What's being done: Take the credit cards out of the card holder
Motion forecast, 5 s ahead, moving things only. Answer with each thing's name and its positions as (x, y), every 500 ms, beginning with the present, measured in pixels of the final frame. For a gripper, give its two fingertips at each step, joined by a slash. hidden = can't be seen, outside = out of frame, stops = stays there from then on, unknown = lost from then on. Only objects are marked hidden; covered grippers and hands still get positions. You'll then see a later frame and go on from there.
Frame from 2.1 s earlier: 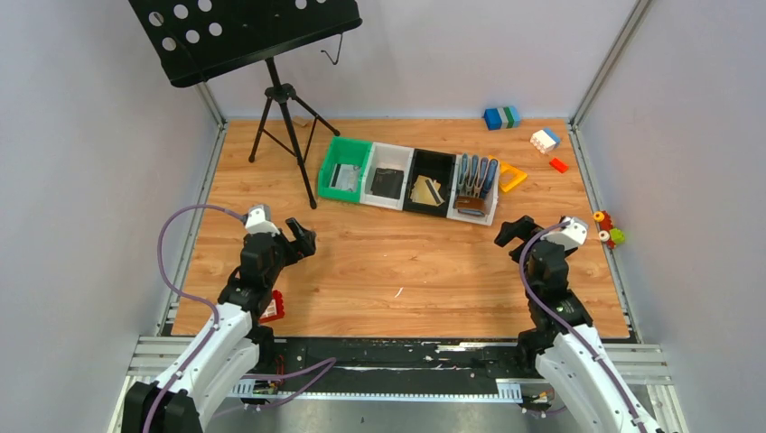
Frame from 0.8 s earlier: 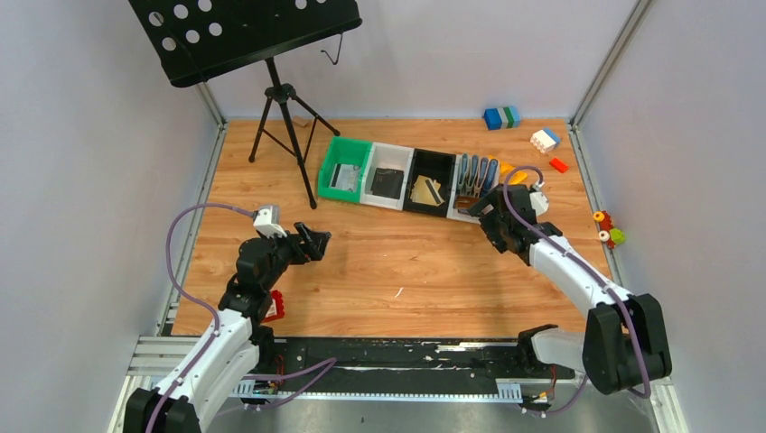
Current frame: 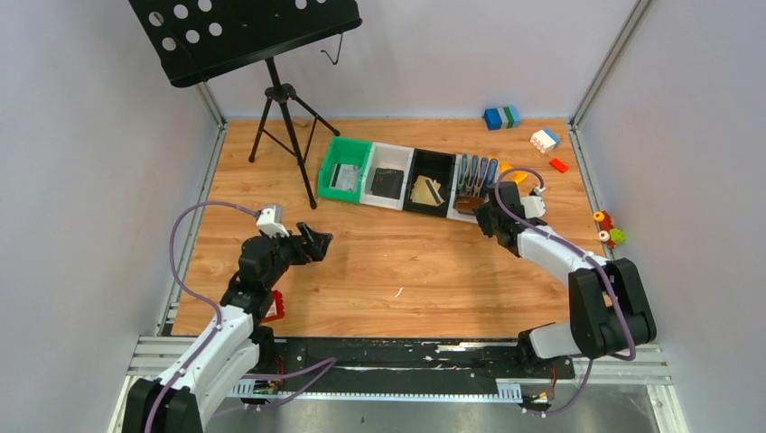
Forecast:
brown leather card holder: (470, 206) (464, 196) (439, 211) (411, 241) (397, 251) (392, 249) (389, 251) (383, 242) (375, 234) (370, 228) (370, 229)
robot's left gripper: (304, 236)/(329, 234) (305, 236)/(330, 234) (328, 234)/(348, 239) (357, 226)/(369, 235) (391, 230)/(393, 243) (388, 247)/(390, 257) (386, 248)/(389, 255) (382, 238)/(382, 238) (368, 234)/(368, 234) (366, 222)/(367, 222) (361, 215)/(365, 216)
robot's right gripper: (477, 209)/(480, 216) (483, 192)/(485, 195) (452, 209)/(455, 209) (428, 238)/(429, 237) (411, 240)/(412, 238) (407, 234)/(407, 232) (404, 241)/(404, 238) (393, 234)/(409, 222) (389, 231)/(407, 236) (382, 223)/(387, 221) (388, 222)/(389, 222)

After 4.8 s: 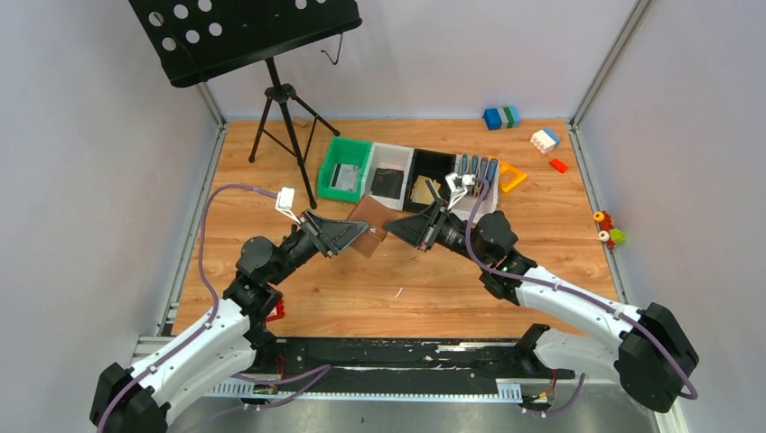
brown leather card holder: (371, 226) (370, 233) (368, 239) (365, 244) (358, 242) (350, 241) (348, 241) (348, 245) (352, 251) (361, 259) (388, 277)
robot's left gripper: (363, 221)/(366, 221) (374, 222)/(376, 224) (370, 228)/(372, 230) (363, 227)/(363, 227) (353, 226)/(353, 226) (350, 227)/(350, 227) (349, 228)/(349, 228) (343, 231)/(343, 231) (353, 236)/(353, 236) (355, 240)/(355, 240) (349, 270)/(363, 271)
robot's right gripper: (385, 223)/(386, 222) (387, 227)/(387, 226) (388, 235)/(388, 234) (377, 235)/(394, 222) (349, 241)/(377, 230) (354, 236)/(380, 229) (358, 242)/(379, 237) (426, 241)/(443, 240) (363, 262)/(388, 248) (378, 250)/(379, 250) (387, 267)/(388, 266)

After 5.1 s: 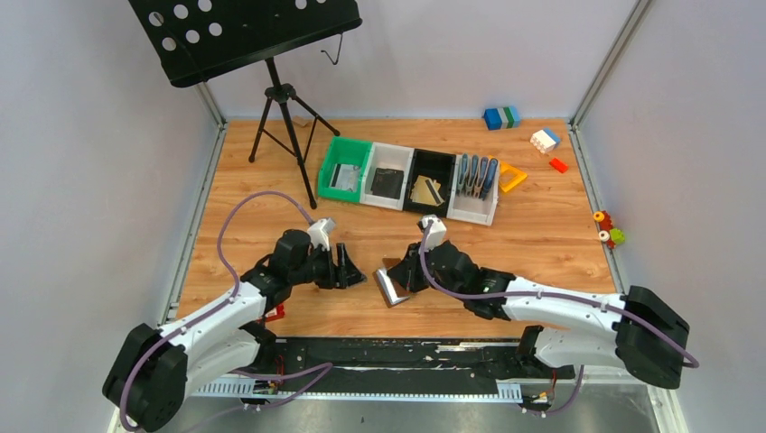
brown leather card holder: (396, 282) (406, 278) (418, 263) (425, 264) (432, 266) (432, 267) (434, 267) (437, 267) (437, 263) stops
robot's left gripper: (349, 276)/(365, 277) (358, 279)/(373, 282) (371, 257)/(383, 261) (387, 272)/(398, 278) (399, 275)/(410, 282) (394, 269)/(405, 273) (408, 267)/(414, 268) (420, 273)/(420, 273) (416, 268)/(416, 268) stops
robot's right gripper: (389, 272)/(390, 272) (399, 273)/(401, 273) (453, 259)/(454, 259) (463, 274)/(467, 275) (467, 281)/(471, 281) (472, 286)/(474, 286) (472, 283)/(474, 283) (471, 283)/(473, 283) (462, 265)/(488, 268) (435, 269)/(468, 269) (424, 264)/(457, 265)

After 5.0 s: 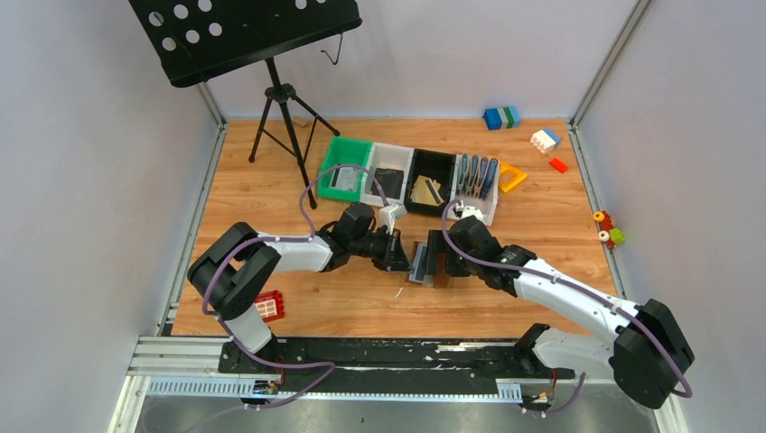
brown leather card holder: (431, 264) (430, 265) (428, 267) (424, 272) (422, 270) (414, 258) (413, 261) (415, 262) (414, 259) stops
black credit card: (421, 263) (424, 264) (422, 265) (415, 268) (414, 264) (409, 256) (407, 259) (408, 260) (408, 257) (405, 255) (403, 251)
robot's left gripper: (413, 270)/(413, 270) (413, 271)/(413, 271) (413, 270)/(413, 270) (414, 276)/(420, 277) (412, 272)/(413, 272) (407, 264)/(408, 264) (406, 266)/(407, 266) (405, 267)/(405, 267) (406, 264)/(406, 264) (403, 265)/(403, 265) (402, 260)/(402, 259)
robot's right gripper: (423, 264)/(457, 265) (436, 261)/(455, 262) (445, 264)/(449, 264) (444, 274)/(446, 274) (449, 277)/(468, 277) (432, 256)/(447, 255) (413, 260)/(414, 259) (428, 271)/(431, 271) (417, 261)/(423, 261) (412, 260)/(417, 260) (413, 255)/(414, 255)

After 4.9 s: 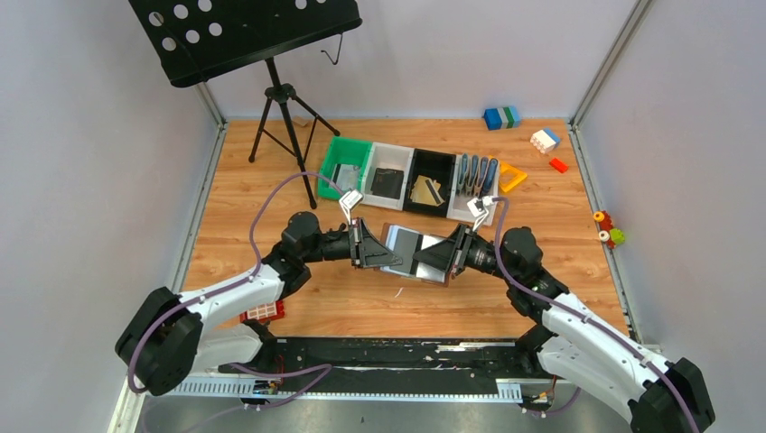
brown leather card holder: (415, 254) (414, 253) (411, 249) (410, 246) (410, 246) (402, 243) (385, 246) (373, 255) (367, 261) (365, 263) (362, 265)
black credit card: (403, 251) (403, 250) (407, 249) (411, 248) (414, 246) (419, 245) (424, 235) (410, 202) (398, 182) (394, 181) (391, 181)
robot's left gripper: (402, 260)/(402, 260) (401, 258)/(401, 258) (398, 256)/(399, 256) (393, 249)/(393, 249) (393, 248)/(393, 248) (389, 247)/(389, 247) (372, 251)/(373, 251) (360, 258)/(360, 258) (352, 266)/(353, 266) stops
robot's right gripper: (413, 255)/(414, 255) (411, 254)/(411, 254) (414, 258)/(414, 258) (414, 258)/(416, 258) (411, 256)/(411, 256) (421, 253)/(421, 253) (427, 251)/(428, 251) (414, 209)/(415, 210) (395, 179)/(396, 179) (388, 176)/(391, 176) (393, 172)/(401, 172)

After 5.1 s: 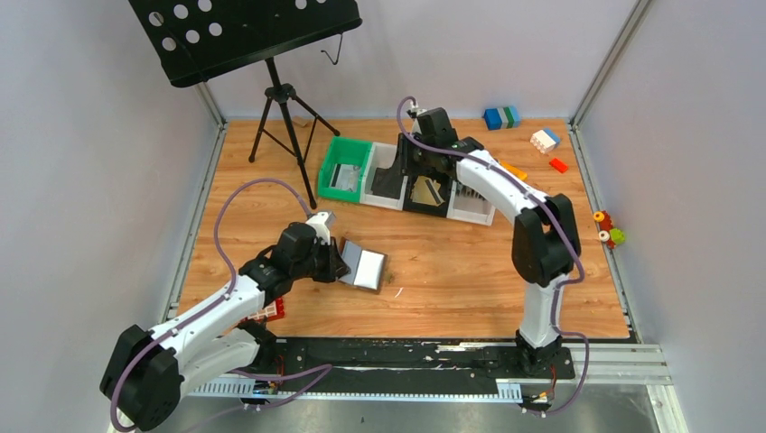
brown leather card holder: (361, 266) (360, 267) (359, 269) (359, 272) (361, 276) (363, 279) (364, 280) stops
robot's right gripper: (393, 172)/(401, 172) (386, 193)/(394, 192) (408, 210)/(415, 209) (402, 267)/(408, 266) (370, 284)/(373, 283) (366, 290)/(366, 289) (364, 289)/(365, 289) (363, 290)/(364, 290) (363, 290)/(364, 290) (363, 289)/(364, 289) (369, 289)/(370, 289)

